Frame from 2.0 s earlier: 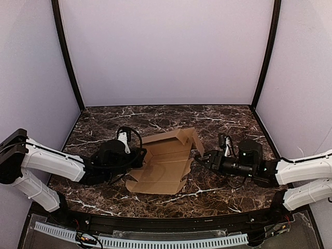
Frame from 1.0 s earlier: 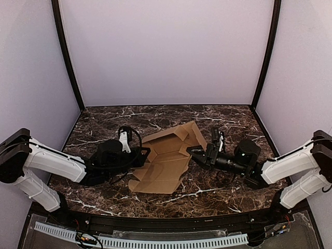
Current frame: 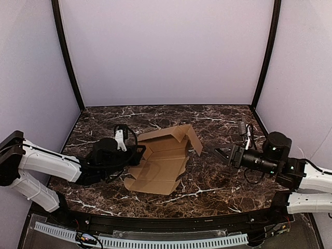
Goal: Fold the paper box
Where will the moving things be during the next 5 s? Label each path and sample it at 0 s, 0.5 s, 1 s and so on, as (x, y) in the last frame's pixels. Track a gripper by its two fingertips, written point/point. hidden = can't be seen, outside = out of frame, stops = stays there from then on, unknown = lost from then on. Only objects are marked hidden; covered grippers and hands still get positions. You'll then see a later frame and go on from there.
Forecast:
brown cardboard box: (162, 158) (161, 162) (159, 163) (156, 165) (153, 165) (153, 163) (154, 163) (156, 164) (159, 165) (167, 173) (168, 181)
robot's left gripper: (144, 147)/(145, 147) (143, 147)/(144, 147) (142, 148)/(143, 148) (142, 149)/(143, 149) (139, 150)/(140, 150) (136, 151)/(137, 151) (136, 151)/(137, 151) (135, 153)/(145, 153) (135, 155)/(148, 155) (124, 152)/(140, 154) (127, 151)/(140, 155)
robot's right gripper: (211, 149)/(216, 148) (197, 142)/(203, 136) (191, 149)/(195, 143) (183, 152)/(187, 147) (174, 154)/(180, 149) (170, 152)/(178, 148) (171, 148)/(178, 145) (176, 147)/(176, 146) (176, 143)/(176, 143) (178, 149)/(178, 149) (171, 153)/(171, 152)

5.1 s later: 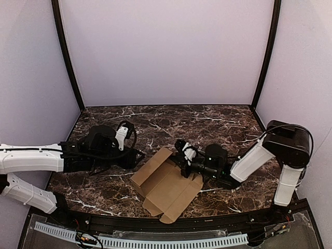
brown cardboard box: (167, 183) (166, 186) (166, 189) (166, 190) (167, 190) (167, 191) (166, 191) (165, 188) (173, 182) (191, 179) (204, 177)
robot's left gripper: (134, 152)/(144, 155) (154, 153)/(155, 154) (163, 159)/(164, 160) (166, 160)/(166, 161) (166, 161)/(166, 161) (166, 161)/(166, 161) (166, 161)/(166, 161) (160, 158)/(166, 161) (138, 143)/(150, 148) (122, 141)/(135, 146) (122, 146)/(134, 151)
robot's right gripper: (169, 156)/(169, 156) (165, 161)/(166, 160) (165, 165)/(165, 164) (163, 167)/(165, 163) (160, 163)/(161, 161) (159, 165)/(161, 162) (160, 164)/(161, 164) (161, 163)/(161, 162) (167, 156)/(168, 156) (180, 157)/(180, 156) (197, 165)/(197, 164)

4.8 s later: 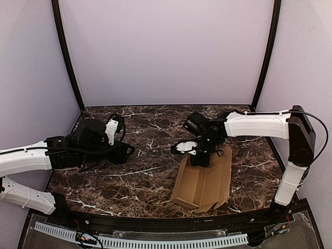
brown cardboard box: (203, 178) (205, 176) (203, 178) (203, 178) (203, 178) (203, 178) (203, 178) (203, 178) (205, 174) (188, 157) (170, 153)
robot's left gripper: (122, 144)/(134, 149) (121, 145)/(133, 150) (120, 146)/(132, 152) (130, 152)/(143, 159) (167, 154)/(176, 164) (188, 153)/(193, 165) (191, 160)/(194, 168) (192, 163)/(193, 166) (190, 163)/(190, 164) (164, 155)/(165, 155) (142, 161)/(143, 161)
robot's right gripper: (193, 165)/(193, 164) (197, 167)/(197, 167) (194, 167)/(192, 158) (189, 135)/(191, 120) (208, 128)/(222, 111) (211, 133)/(227, 119) (211, 129)/(228, 115) (211, 130)/(227, 117) (212, 128)/(229, 115) (210, 122)/(228, 111) (203, 137)/(220, 128)

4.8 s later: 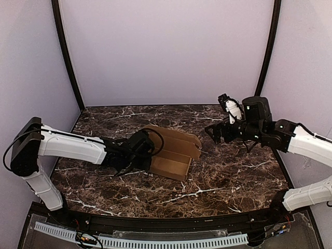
brown cardboard box: (171, 153) (168, 154) (166, 154) stops
robot's left gripper: (145, 159)/(146, 159) (143, 164)/(144, 163) (141, 164)/(146, 164) (130, 154)/(145, 154) (123, 149)/(139, 153) (123, 147)/(138, 151) (127, 144)/(142, 149) (130, 140)/(142, 146) (135, 138)/(145, 143) (140, 136)/(146, 141) (139, 137)/(143, 140)
robot's right gripper: (206, 129)/(224, 120) (198, 146)/(210, 136) (191, 150)/(202, 140) (190, 151)/(198, 142) (191, 147)/(195, 142) (192, 149)/(193, 147) (192, 149)/(192, 149) (192, 153)/(193, 153) stops

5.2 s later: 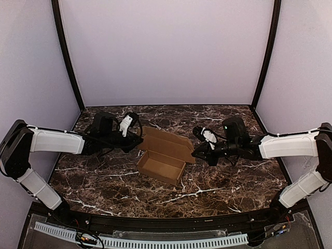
brown cardboard box: (164, 155) (164, 155) (161, 156) (162, 156) (163, 156) (164, 157) (166, 159) (169, 163) (172, 165) (177, 167) (180, 169)
robot's left gripper: (139, 138)/(142, 140) (141, 141)/(141, 141) (136, 143)/(137, 144) (141, 147)/(141, 148) (142, 149)/(142, 149) (144, 154)/(145, 154) (145, 157)/(145, 157) (147, 161)/(148, 162) (149, 162)/(149, 162) (155, 162)/(156, 163) (159, 164)/(160, 164)
robot's right gripper: (193, 154)/(193, 154) (193, 154)/(193, 154) (187, 154)/(187, 154) (183, 150)/(183, 150) (181, 149)/(181, 149) (184, 154)/(184, 154) (185, 156)/(186, 155) (187, 158)/(192, 156) (195, 151)/(203, 148) (198, 147)/(208, 142) (182, 132)/(187, 129)

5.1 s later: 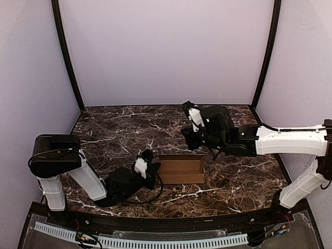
brown cardboard box: (181, 169) (182, 170) (185, 175) (184, 176) (183, 178) (183, 179) (183, 179) (184, 180) (187, 181) (188, 182) (189, 185)
robot's left gripper: (160, 164)/(160, 165) (161, 164)/(162, 165) (160, 168)/(165, 173) (157, 169)/(165, 176) (156, 169)/(163, 177) (147, 167)/(154, 174) (151, 152)/(161, 159) (156, 163)/(164, 164) (164, 174)/(170, 172) (167, 177)/(169, 176) (165, 179)/(168, 178)
robot's right gripper: (182, 131)/(184, 130) (181, 144)/(181, 144) (183, 156)/(183, 156) (182, 160)/(182, 160) (183, 165)/(183, 165) (183, 165)/(183, 165) (183, 165)/(183, 165) (183, 165)/(183, 165) (184, 166)/(184, 166) stops

